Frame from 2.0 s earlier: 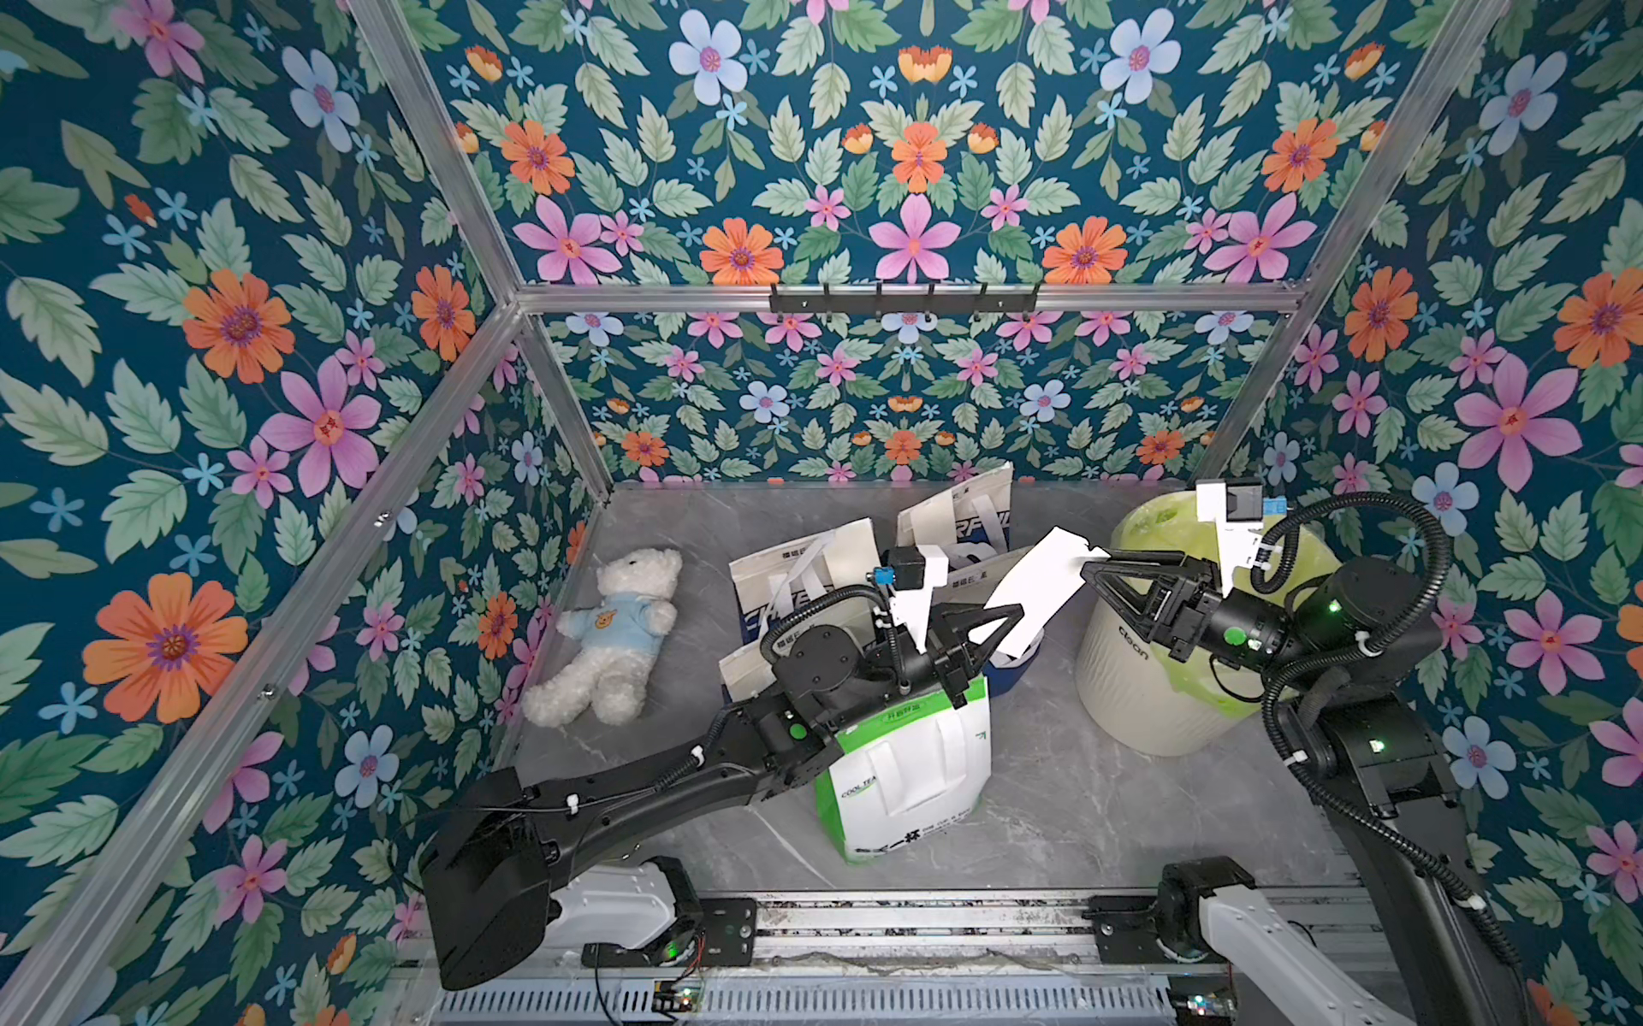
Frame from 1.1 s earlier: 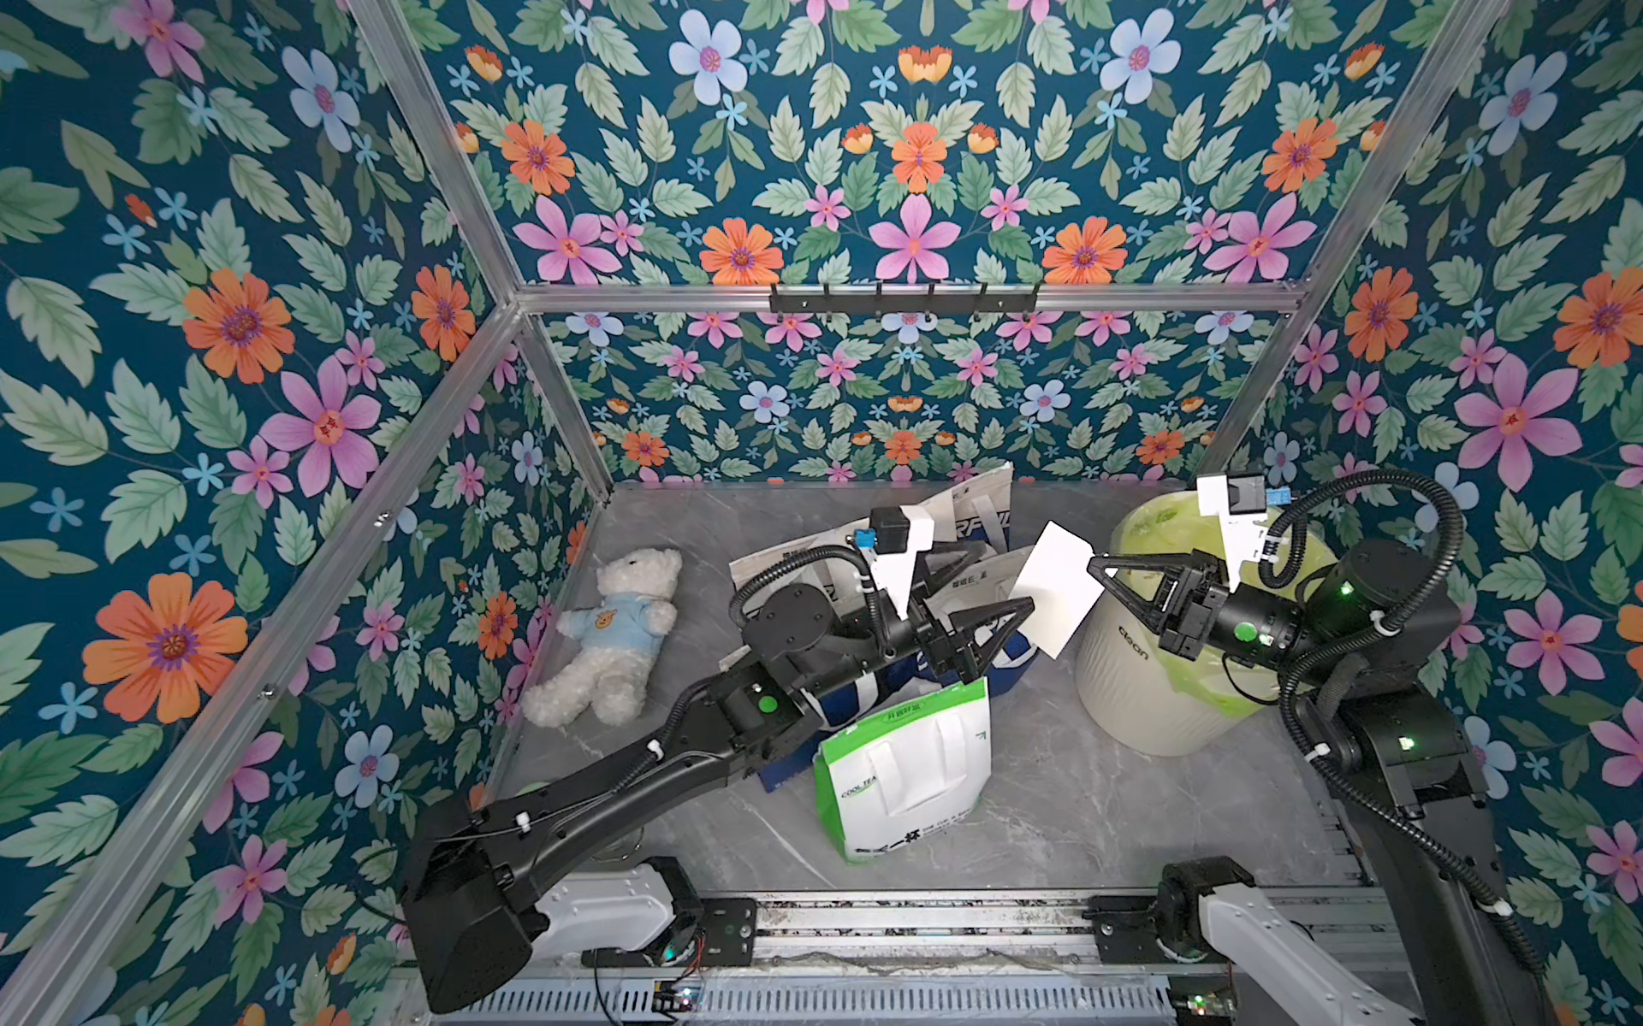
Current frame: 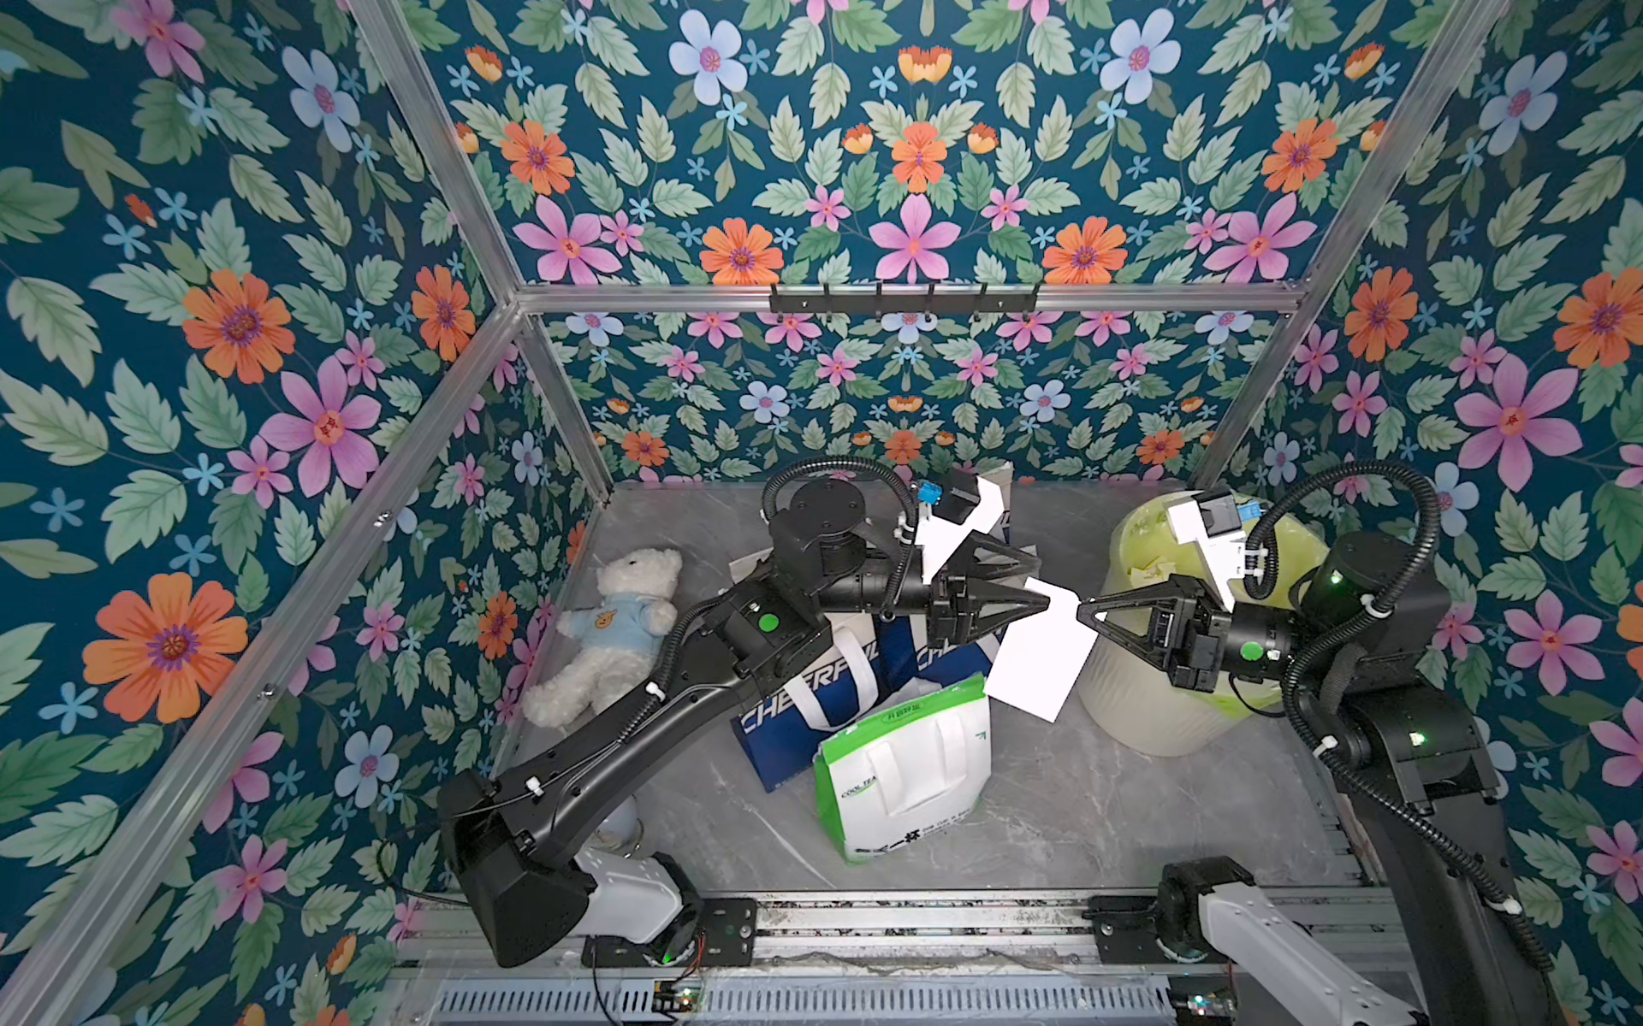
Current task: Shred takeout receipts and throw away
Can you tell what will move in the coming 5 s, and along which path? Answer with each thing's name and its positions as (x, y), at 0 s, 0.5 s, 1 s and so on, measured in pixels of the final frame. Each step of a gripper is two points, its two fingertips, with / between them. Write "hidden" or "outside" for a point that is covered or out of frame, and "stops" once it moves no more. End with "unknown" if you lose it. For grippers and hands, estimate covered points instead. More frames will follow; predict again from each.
white paper receipt: (1042, 649) (1040, 659) (1048, 656) (1050, 649) (1054, 662) (1057, 670) (1058, 677) (1059, 676) (1055, 668) (1043, 653) (1063, 621)
robot's left gripper: (1040, 564)/(1048, 601) (1044, 568)/(1050, 596) (1050, 589)/(1051, 596) (1050, 600)/(1050, 602) (1054, 604)/(1054, 604) (1050, 593)/(1055, 623) (1058, 588)/(1062, 614) (1060, 598)/(1062, 608) (1059, 604)/(1059, 605) (1052, 615)/(1052, 615) (1004, 612)/(1004, 613)
robot's right gripper: (1079, 609)/(1079, 609) (1077, 612)/(1077, 612) (1076, 613)/(1076, 613) (1077, 610)/(1077, 599) (1064, 598)/(1065, 593) (1063, 596)/(1063, 595) (1062, 603)/(1062, 602) (1064, 601)/(1065, 600) (1065, 600)/(1065, 600) (1061, 595)/(1063, 596) (1095, 578)/(1097, 578)

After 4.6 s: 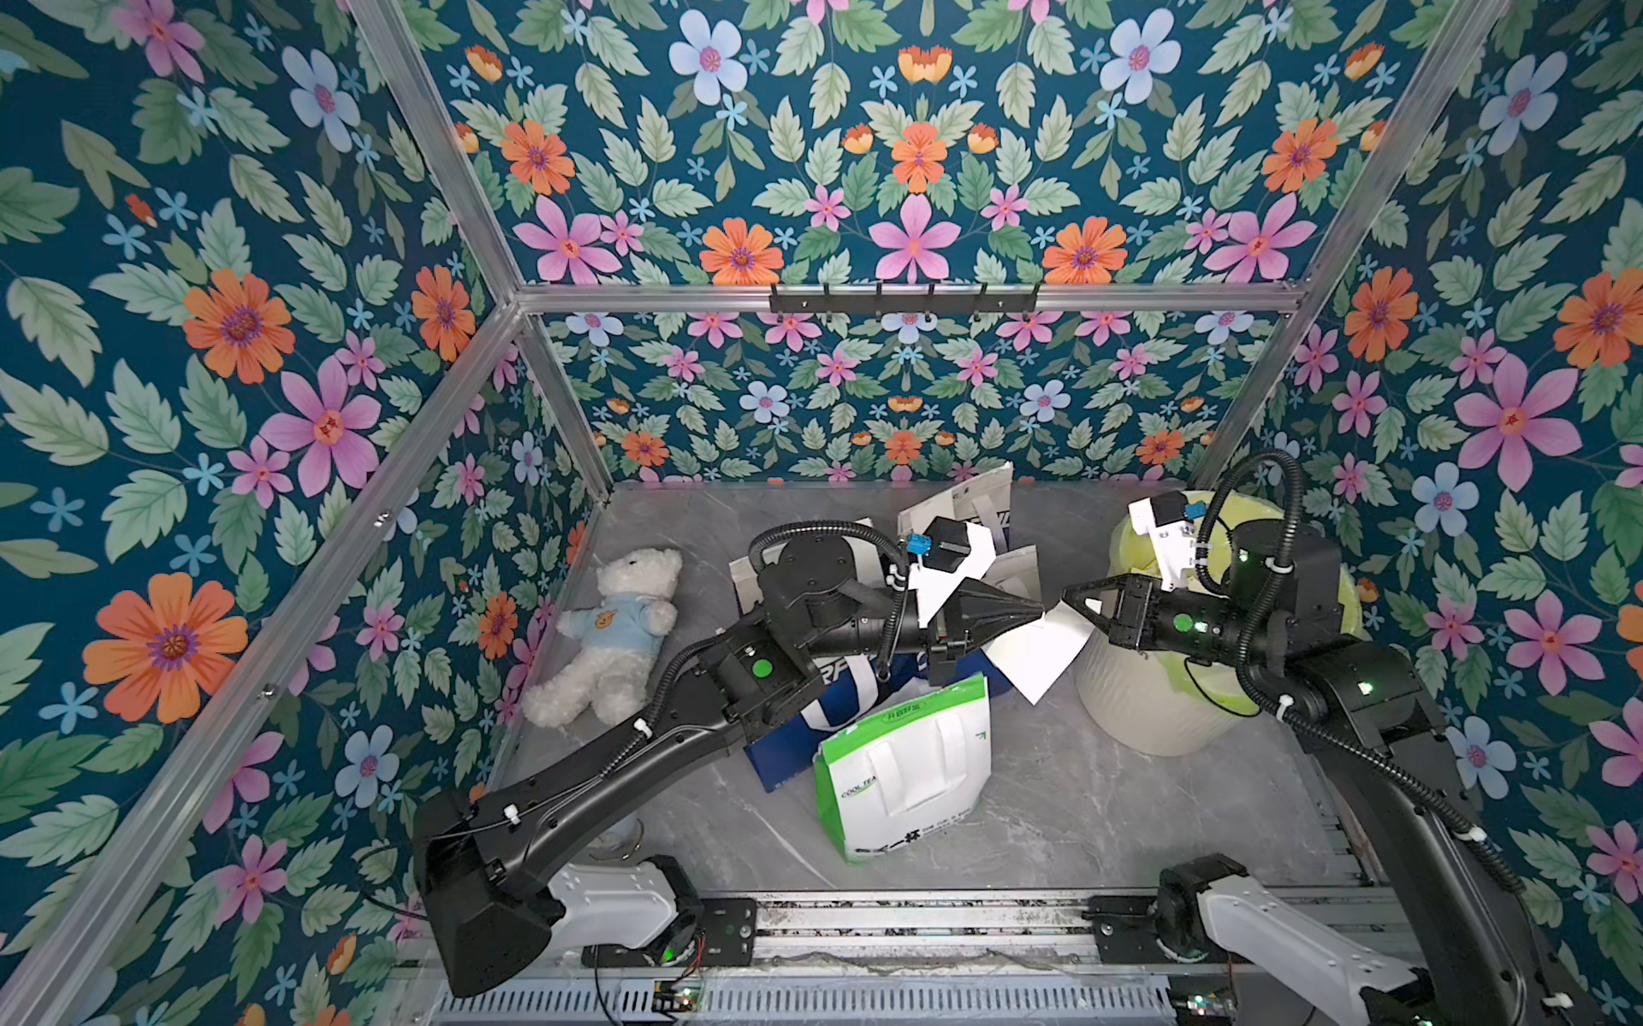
white paper receipt: (1040, 649) (1089, 630) (1160, 679) (1157, 749) (1155, 759) (1136, 703) (1118, 646) (1099, 590) (1106, 587) (1106, 593) (1055, 641)
torn white paper strip: hidden (1004, 621) (1016, 619) (1119, 551) hidden hidden hidden hidden hidden hidden hidden
robot's left gripper: (1042, 612)/(1043, 612) (987, 609)/(987, 610) (1007, 564)/(1007, 564) (1170, 469)/(1170, 469) (1181, 500)/(1219, 554) (1128, 503)/(1161, 574) (1040, 579)/(1052, 659) (1055, 555)/(1057, 598) (1084, 568)/(1086, 594) (1095, 578)/(1095, 578) (1064, 628)/(1064, 629)
robot's right gripper: (1065, 593)/(1065, 593) (1119, 577)/(1120, 577) (1162, 606)/(1163, 606) (1160, 693)/(1161, 692) (1160, 696)/(1161, 696) (1162, 651)/(1162, 651) (1121, 558)/(1122, 558) (1134, 522)/(1134, 522) (1141, 523)/(1141, 523) (1146, 524)/(1146, 524) (1118, 607)/(1135, 590)

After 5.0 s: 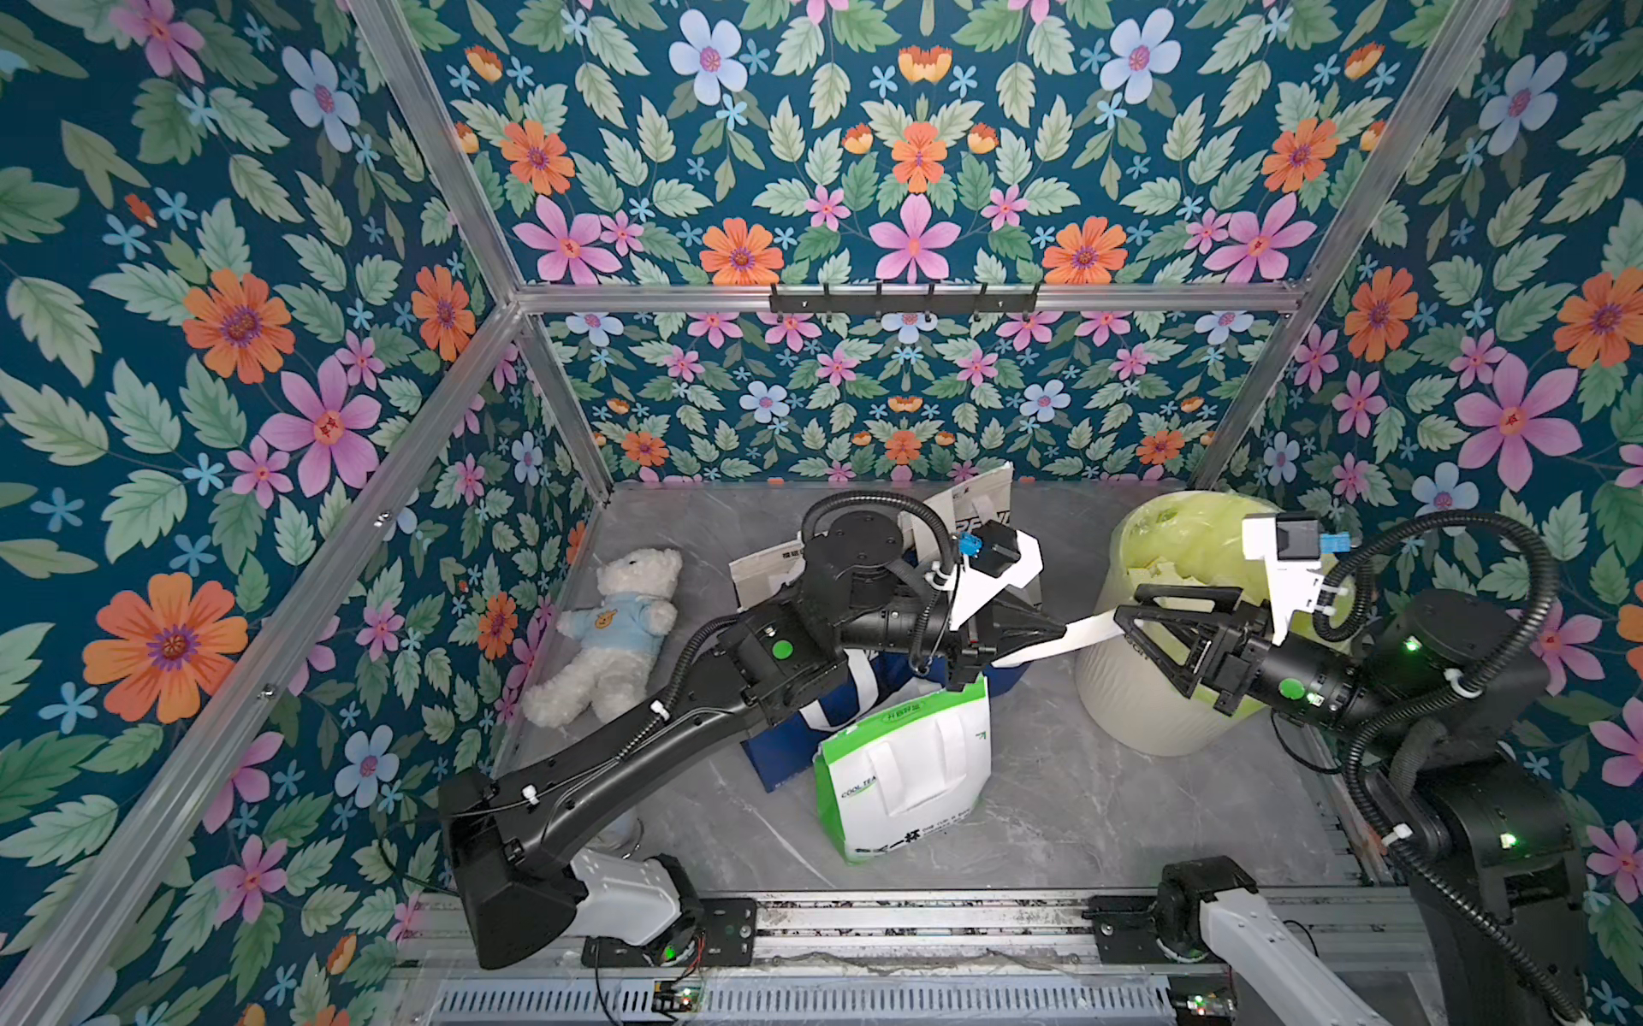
white paper receipt: (1055, 641) (1021, 692) (1009, 709) (1015, 705) (1019, 705) (1021, 700) (1032, 680) (1134, 629) hidden hidden hidden
robot's left gripper: (1064, 628)/(1064, 628) (1016, 697)/(1016, 698) (1025, 702)/(1025, 703) (1022, 703)/(1022, 704) (1019, 702)/(1019, 702) (1019, 691)/(1019, 691) (1001, 664)/(1001, 664) (962, 637)/(962, 638) (1030, 581)/(1030, 582) (1134, 513)/(1134, 513) (1229, 531)/(1250, 558)
robot's right gripper: (1118, 607)/(1135, 590) (1084, 671)/(1092, 646) (1026, 699)/(1032, 683) (1028, 685)/(1033, 674) (1025, 689)/(1030, 675) (1022, 686)/(1022, 685) (1024, 654)/(1025, 654) (1137, 577)/(1138, 578) (1200, 593)/(1221, 604) (1218, 580)/(1283, 611) (1264, 604)/(1333, 633)

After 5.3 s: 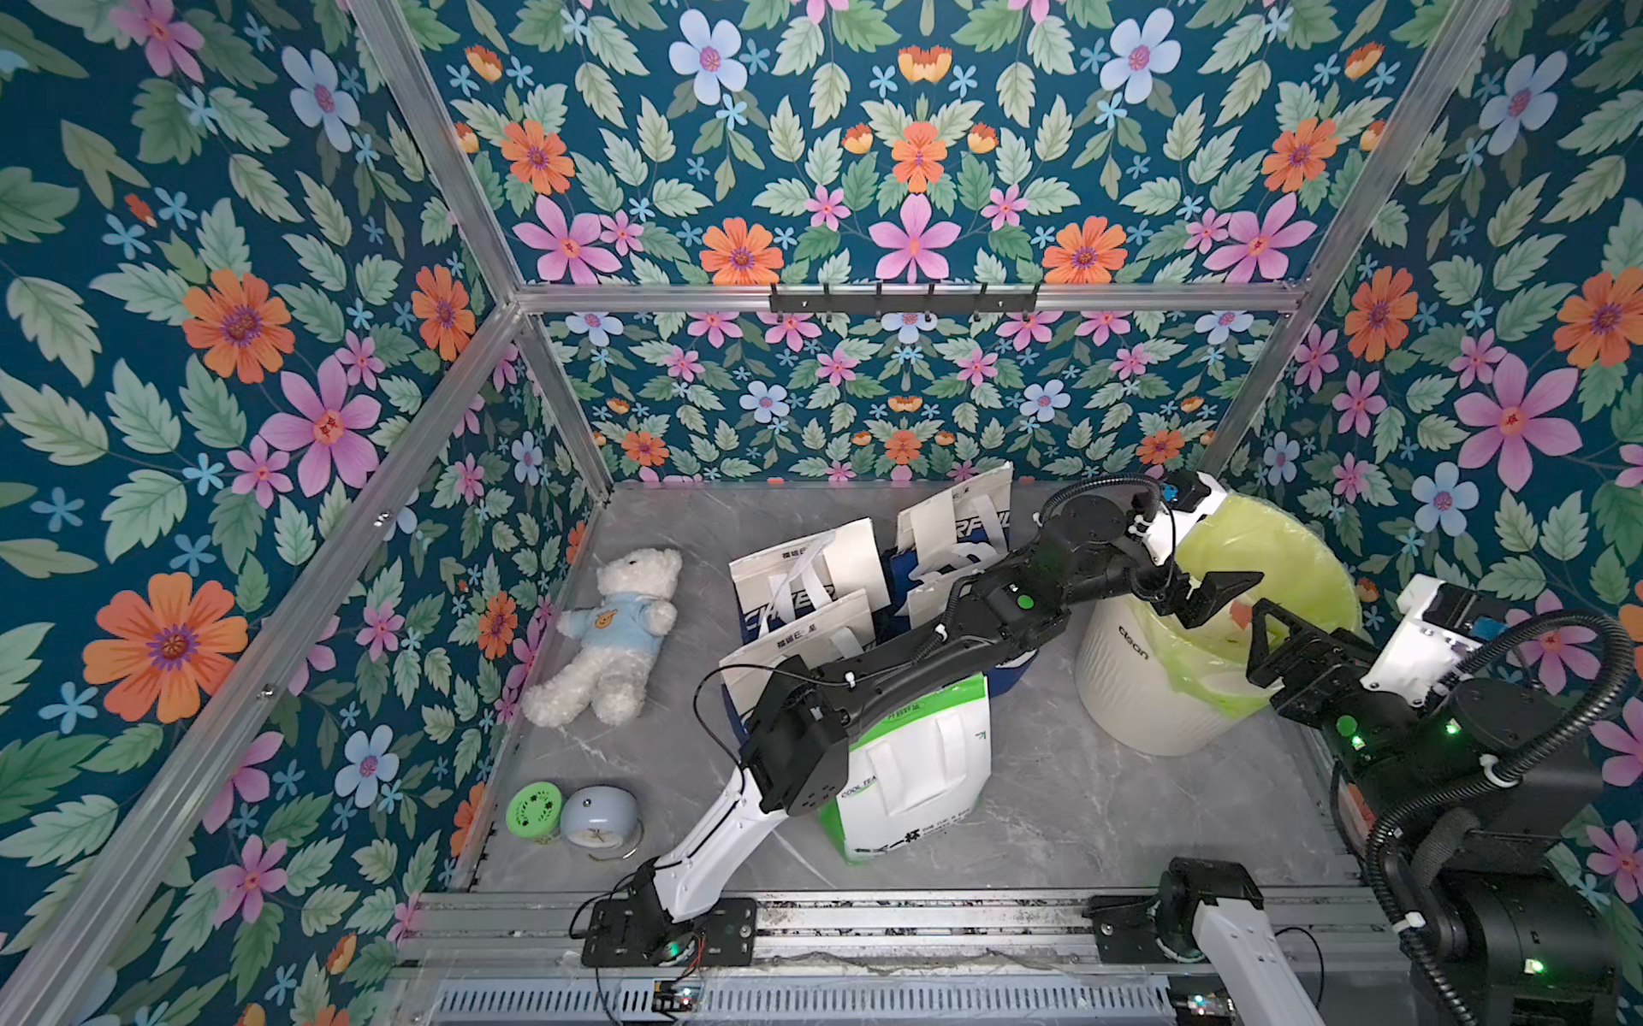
white paper receipt: (852, 564) hidden (852, 564) (852, 564) (854, 564) (860, 562) (862, 564) (863, 559) (878, 544) (894, 523) (942, 532)
robot's left gripper: (1206, 510)/(1257, 571) (1026, 433)/(1081, 505) (786, 469)/(830, 499) (769, 499)/(809, 524) (791, 533)/(811, 546) (809, 547)/(810, 547) (807, 550)/(808, 550) (805, 555)/(805, 555) (803, 554)/(804, 554) (802, 552)/(802, 552) (762, 499)/(820, 538)
robot's right gripper: (1260, 603)/(1328, 630) (1177, 572)/(1225, 583) (991, 562)/(1031, 552) (887, 526)/(930, 519) (846, 559)/(893, 544) (827, 558)/(877, 541) (824, 546)/(862, 532) (842, 541)/(854, 536) (858, 534)/(858, 534) (893, 518)/(893, 518) (944, 525)/(944, 525)

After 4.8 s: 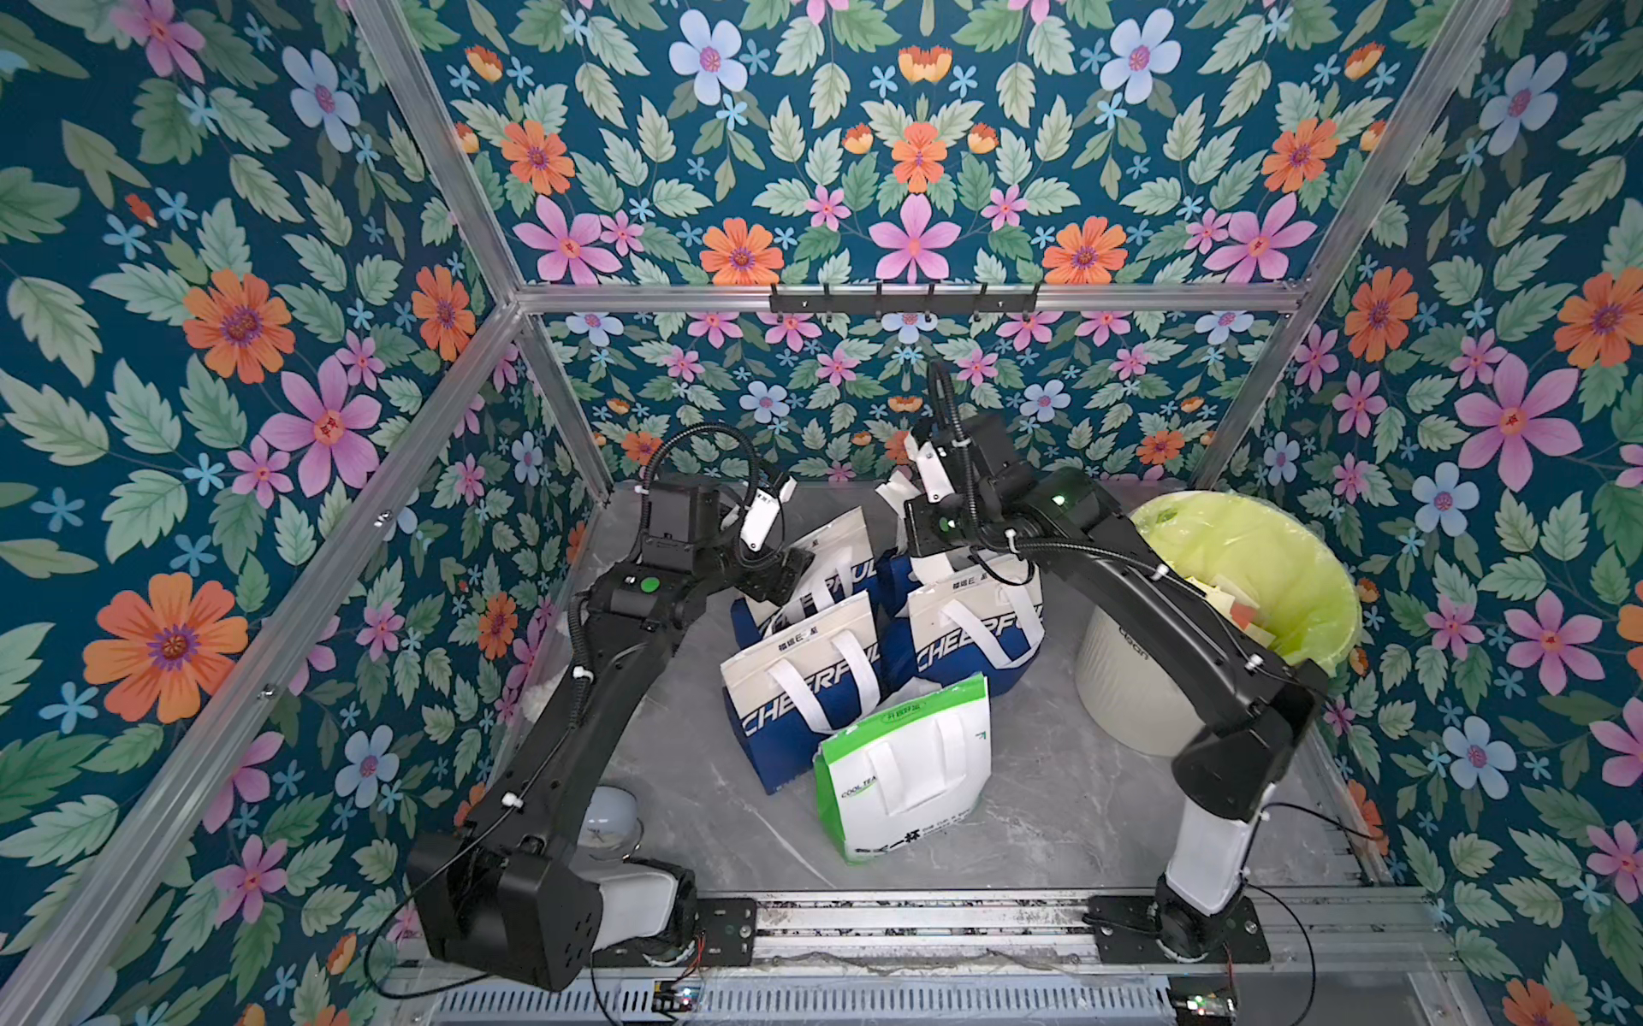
white paper receipt: (904, 503) (1001, 575) (1059, 627) (1047, 633) (1045, 627) (1038, 619) (1031, 626) (1032, 630) (1042, 624) (1052, 618) (1106, 636)
robot's left gripper: (763, 525)/(814, 559) (822, 476)/(863, 520) (995, 518)/(1008, 580) (1027, 544)/(1031, 584) (1033, 562)/(1033, 565) (1029, 572)/(1029, 573) (1026, 588)/(1026, 590) (1026, 590)/(1027, 590) (1033, 590)/(1033, 590) (1027, 626)/(1027, 626) (979, 627)/(979, 628)
robot's right gripper: (909, 522)/(911, 522) (993, 558)/(995, 558) (1036, 615)/(1037, 614) (1019, 616)/(1020, 615) (1017, 611)/(1018, 610) (1038, 628)/(1059, 598) (1040, 602)/(1056, 584) (1035, 589)/(1041, 581) (1031, 579)/(1032, 578) (1063, 558)/(1064, 558) (1119, 568)/(1121, 568)

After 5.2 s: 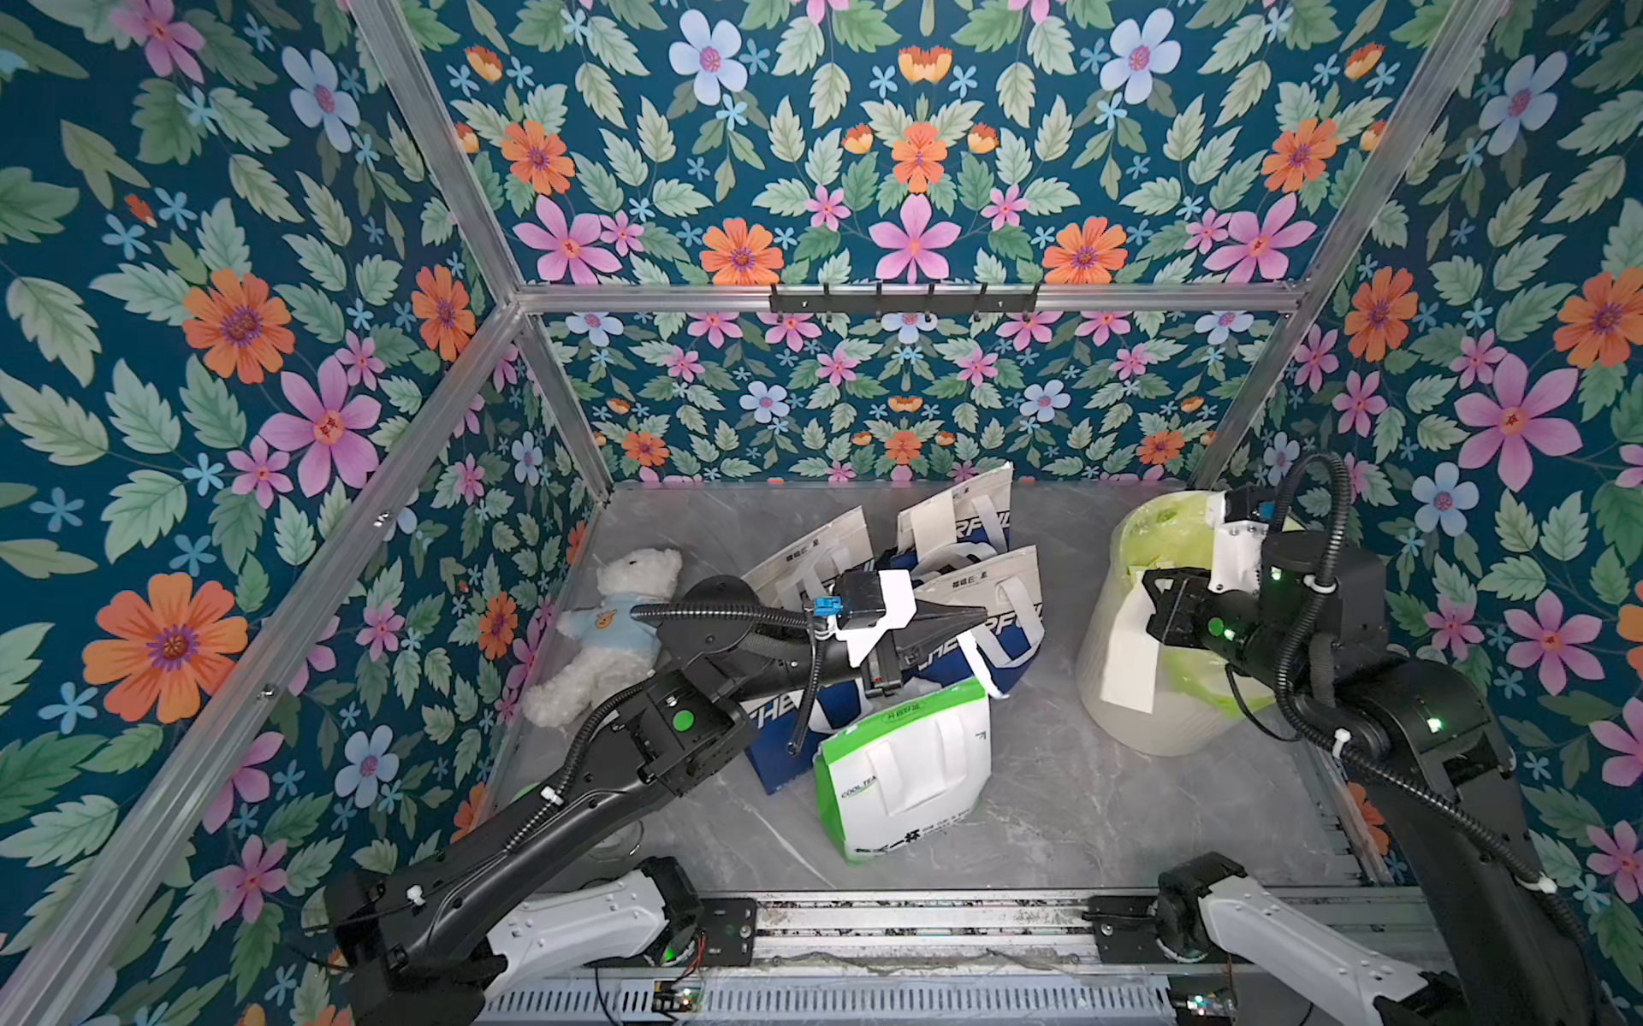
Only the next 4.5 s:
white paper receipt: (1132, 646) (1191, 736) (1192, 773) (1180, 756) (1128, 687) (1067, 603) (1073, 592) (1054, 627) (1029, 701) (1008, 713)
torn white paper strip: (978, 662) (1122, 541) (1201, 562) hidden hidden hidden hidden hidden hidden hidden
robot's left gripper: (986, 613)/(986, 614) (1143, 489)/(1143, 489) (1206, 515)/(1228, 549) (1186, 492)/(1228, 560) (1044, 542)/(1078, 617) (1022, 564)/(1045, 614) (1049, 561)/(1053, 575) (1060, 580)/(1061, 580) (1038, 688)/(1038, 689) (1047, 696)/(1047, 696)
robot's right gripper: (1147, 576)/(1148, 576) (1199, 658)/(1201, 658) (1201, 697)/(1203, 697) (1203, 681)/(1205, 681) (1126, 613)/(1127, 613) (1096, 531)/(1096, 530) (1108, 514)/(1108, 514) (1101, 558)/(1126, 532) (1073, 670)/(1092, 630) (1070, 683)/(1077, 659)

